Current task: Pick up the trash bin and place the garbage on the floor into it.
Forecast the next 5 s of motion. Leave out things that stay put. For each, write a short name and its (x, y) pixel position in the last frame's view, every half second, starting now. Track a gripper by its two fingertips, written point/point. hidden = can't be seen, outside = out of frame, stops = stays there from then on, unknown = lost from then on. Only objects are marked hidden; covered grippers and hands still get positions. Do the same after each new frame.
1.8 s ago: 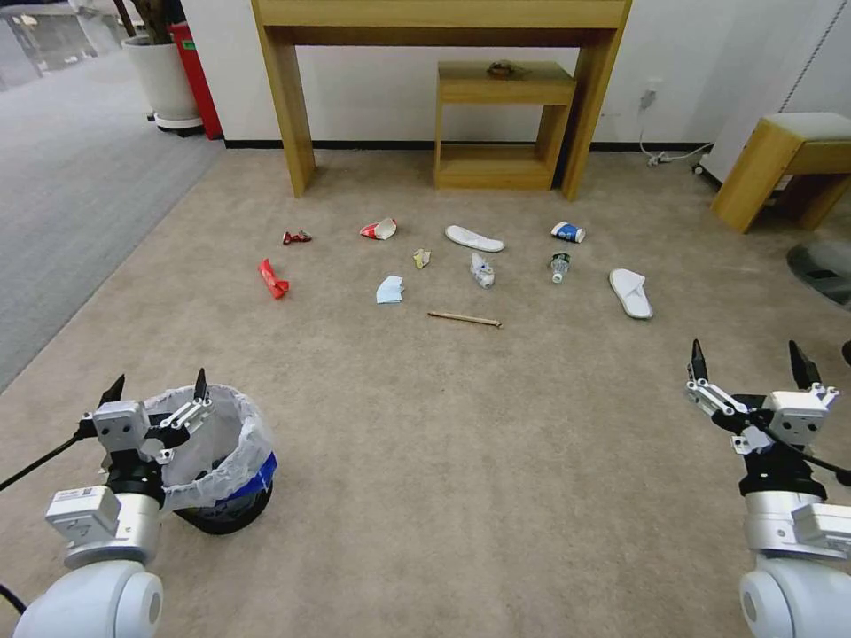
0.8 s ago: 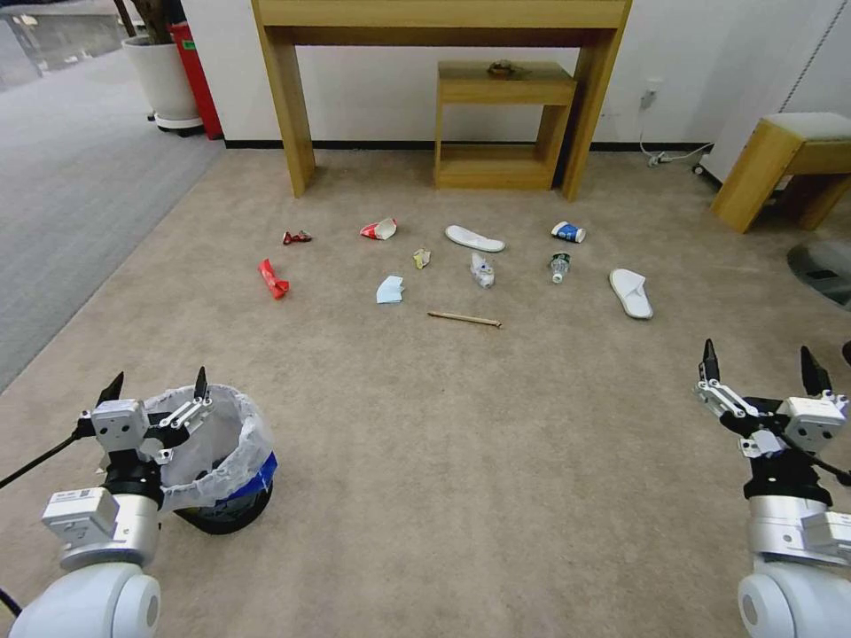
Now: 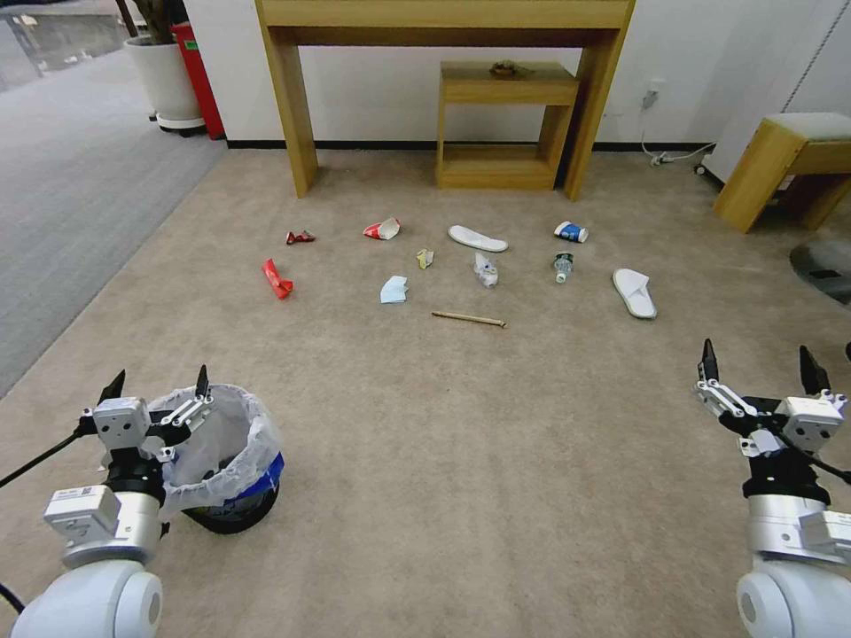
trash bin with white liner: (215, 459) (227, 457) (245, 457) (267, 457) (296, 457) (326, 461) (344, 482) (345, 510) (343, 529) (341, 548) (340, 552)
long red wrapper: (278, 279) (286, 279) (299, 279) (312, 279) (327, 279) (341, 281) (352, 288) (352, 298) (352, 304) (351, 310) (351, 311)
robot's left gripper: (125, 378)/(207, 371) (130, 380)/(211, 373) (130, 372)/(211, 366) (126, 372)/(207, 366) (124, 371)/(206, 366) (124, 369)/(207, 363) (126, 369)/(208, 363) (136, 372)/(217, 368) (145, 398)/(223, 396) (180, 461)/(250, 457) (252, 502)/(313, 504)

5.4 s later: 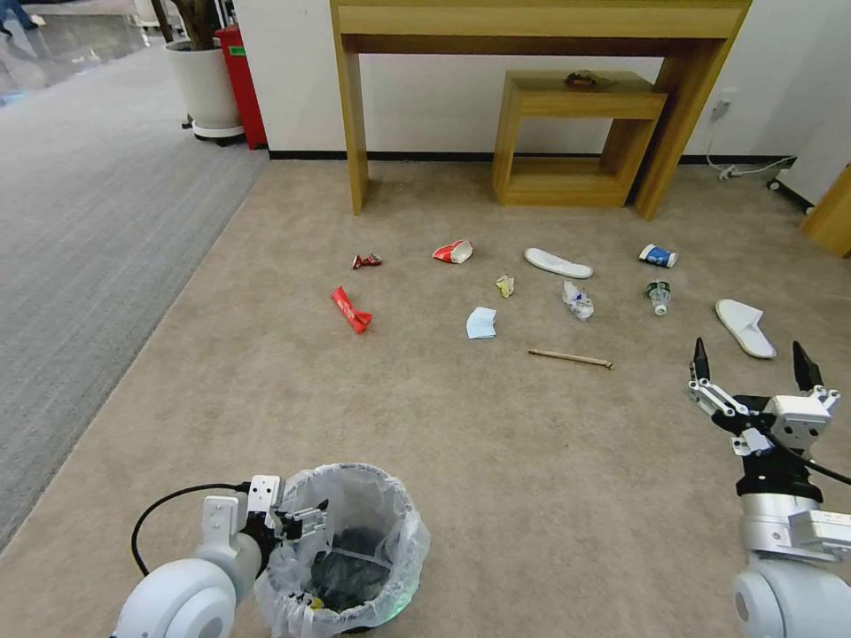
trash bin with white liner: (340, 552) (329, 549) (322, 545) (332, 539) (342, 533) (342, 521) (325, 486) (297, 428) (266, 402) (250, 402) (250, 401)
robot's left gripper: (269, 502)/(327, 505) (247, 499)/(304, 502) (247, 506)/(303, 508) (269, 506)/(300, 508) (286, 509)/(292, 509) (284, 500)/(284, 500) (269, 468)/(270, 468) (242, 425)/(243, 425) (194, 415)/(194, 415) stops

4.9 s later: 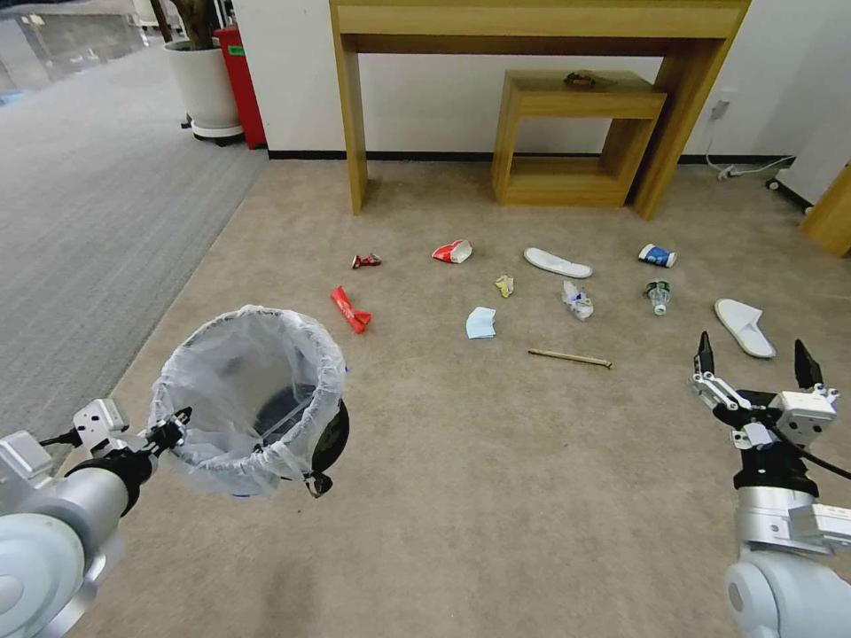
long red wrapper: (351, 311) (351, 311) (364, 311) (391, 312) (423, 314) (425, 331) (427, 357) (428, 384) (428, 422) (430, 468) (435, 512)

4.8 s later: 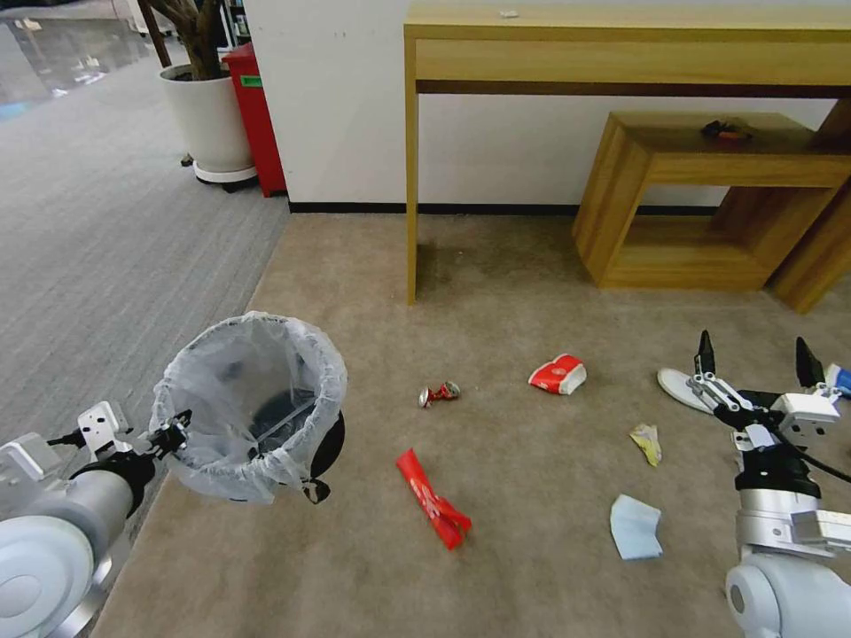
trash bin with white liner: (250, 407) (249, 408) (249, 409) (246, 410) (242, 411) (247, 420) stops
long red wrapper: (433, 501) (437, 530) (439, 543) stops
robot's right gripper: (801, 343)/(705, 335) (800, 343)/(704, 335) (794, 345)/(700, 338) (647, 366)/(584, 376) (526, 429)/(483, 456) (487, 478)/(450, 511) (473, 500)/(439, 535) (471, 521)/(438, 558) (474, 531)/(442, 568) (477, 530)/(446, 567) (463, 537)/(439, 568)

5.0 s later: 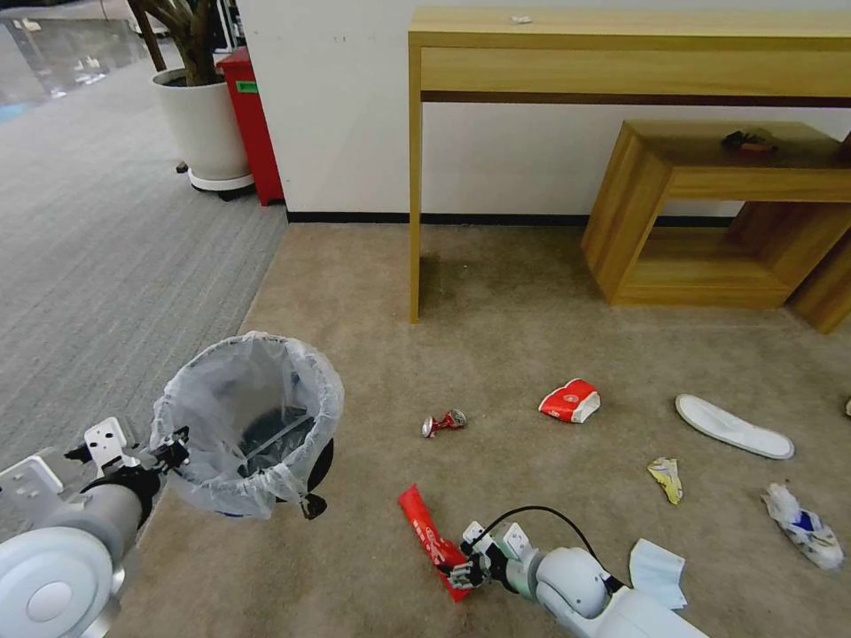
trash bin with white liner: (247, 425) (248, 425) (251, 424) (253, 424) (262, 431) (274, 447) (299, 467) (335, 488) (358, 492) stops
long red wrapper: (439, 544) (439, 544) (437, 546) (436, 527) (441, 451) (449, 384) (431, 367) (406, 351) (363, 363) (355, 392) (351, 412)
robot's left gripper: (186, 431)/(186, 431) (188, 431)/(188, 431) (190, 430)/(191, 430) (192, 430)/(192, 429) (201, 433)/(201, 433) (212, 443)/(212, 443) (232, 450)/(232, 450) (274, 468)/(275, 468) (299, 470)/(299, 470) (303, 465)/(303, 465) (300, 462)/(300, 462)
robot's right gripper: (463, 537)/(439, 568) (459, 544)/(441, 567) (452, 554)/(449, 558) (450, 542)/(450, 542) (456, 462)/(456, 462) (452, 388)/(452, 388) (430, 358)/(430, 358) (398, 348)/(398, 349) (355, 357)/(355, 357) (334, 391)/(334, 391) (347, 408)/(343, 416)

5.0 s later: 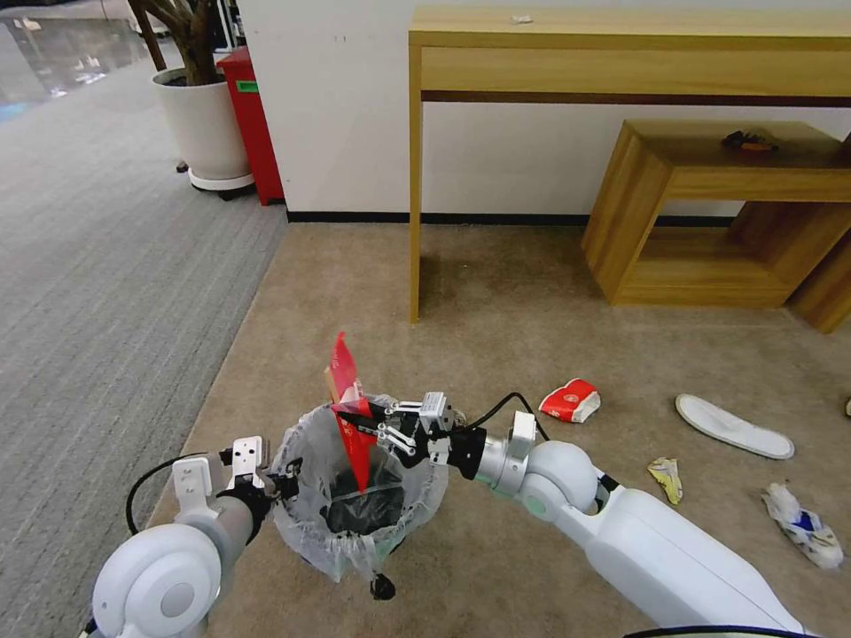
trash bin with white liner: (359, 485) (359, 485) (359, 488) (334, 474) (287, 458) (258, 448) (252, 441) stops
long red wrapper: (351, 412) (364, 412) (352, 488) (330, 475) (281, 462) (253, 453) (248, 446) (244, 439) stops
robot's left gripper: (300, 462)/(300, 462) (300, 462)/(300, 462) (298, 463)/(299, 463) (283, 456)/(283, 456) (229, 444)/(229, 444) (168, 437)/(168, 437) (171, 429)/(172, 429) (178, 425)/(179, 425) stops
robot's right gripper: (347, 408)/(343, 416) (364, 402)/(345, 444) (373, 404)/(348, 466) (398, 367)/(366, 416) (512, 298)/(465, 321) (602, 291)/(547, 304) (605, 300)/(550, 314) (602, 307)/(547, 322) (598, 308)/(543, 324) stops

